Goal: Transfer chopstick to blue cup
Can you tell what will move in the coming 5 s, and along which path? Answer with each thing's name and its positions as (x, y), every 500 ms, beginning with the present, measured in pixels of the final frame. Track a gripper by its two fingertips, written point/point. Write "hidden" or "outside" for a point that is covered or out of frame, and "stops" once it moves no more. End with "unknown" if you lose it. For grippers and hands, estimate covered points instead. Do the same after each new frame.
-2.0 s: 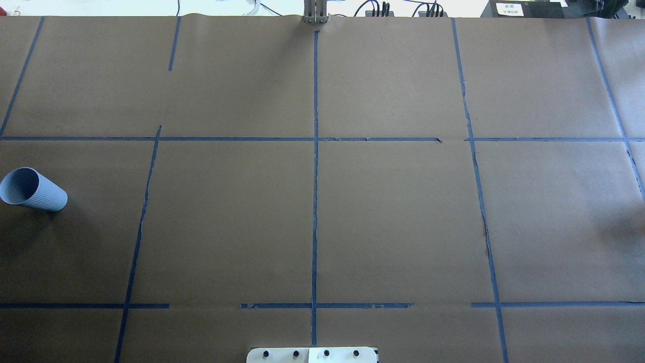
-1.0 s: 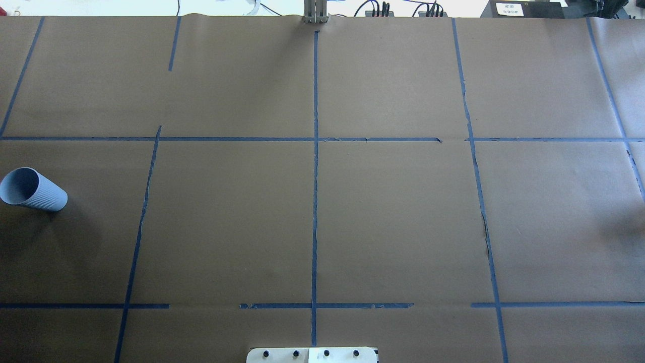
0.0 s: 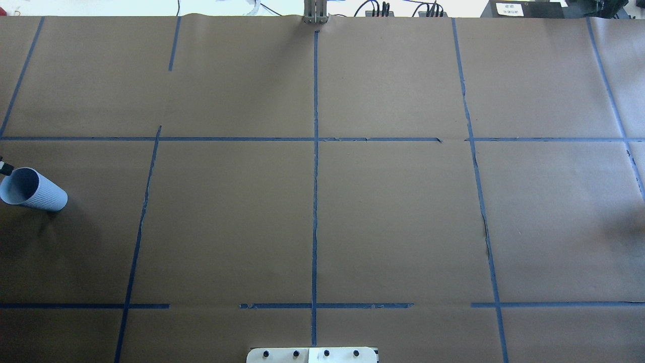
blue ribbed cup: (34, 191) (34, 191) (43, 186) (73, 170) (158, 171) (249, 174) (307, 179) (311, 184) (315, 190) stops
robot's left gripper: outside/(9, 173) outside/(15, 191) (3, 193)/(19, 195) (51, 175)/(53, 174) (156, 150)/(158, 149) (259, 166)/(261, 166) (293, 185)/(295, 185) (296, 195)/(298, 194) (293, 199)/(303, 197) (279, 191)/(317, 184) (269, 176)/(310, 167)

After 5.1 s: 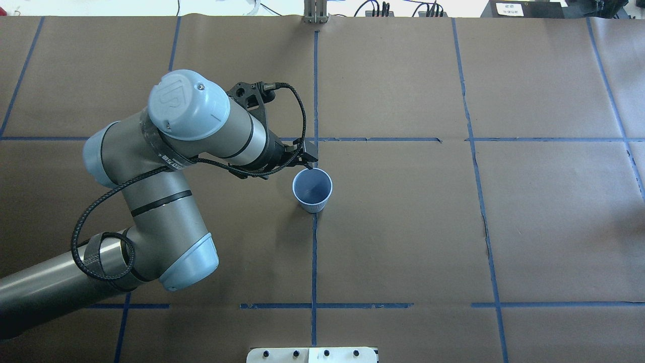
pink chopstick: hidden hidden hidden hidden hidden hidden hidden hidden hidden (641, 90) (536, 108)
robot's left gripper: (269, 175)/(309, 166) (265, 172)/(305, 162) (260, 169)/(300, 158) (254, 169)/(294, 159) (252, 168)/(292, 157) (248, 165)/(289, 154) (245, 163)/(285, 152) (243, 162)/(284, 151) (242, 161)/(282, 149) (239, 154)/(279, 141) (228, 137)/(268, 123)
robot's right gripper: outside outside outside outside outside outside outside outside outside outside (561, 108)/(564, 111)

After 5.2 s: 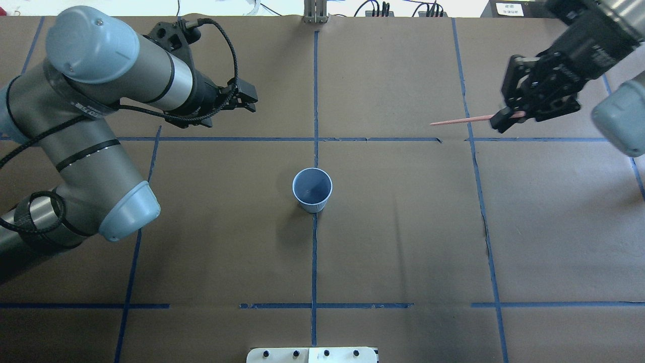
pink chopstick: (477, 119) (414, 138) (352, 158) (338, 172) (328, 190) (324, 200) stops
robot's left gripper: (213, 123)/(253, 109) (190, 107)/(230, 94) (193, 106)/(231, 94) (194, 106)/(231, 94) (193, 107)/(230, 95) (141, 106)/(178, 99) (43, 106)/(80, 110) outside outside outside outside
robot's right gripper: (491, 127)/(495, 129) (391, 152)/(395, 154) (363, 166)/(367, 167) (342, 176)/(347, 178) (327, 194)/(334, 196) (398, 126)/(433, 144) (551, 107)/(588, 119) outside outside outside outside

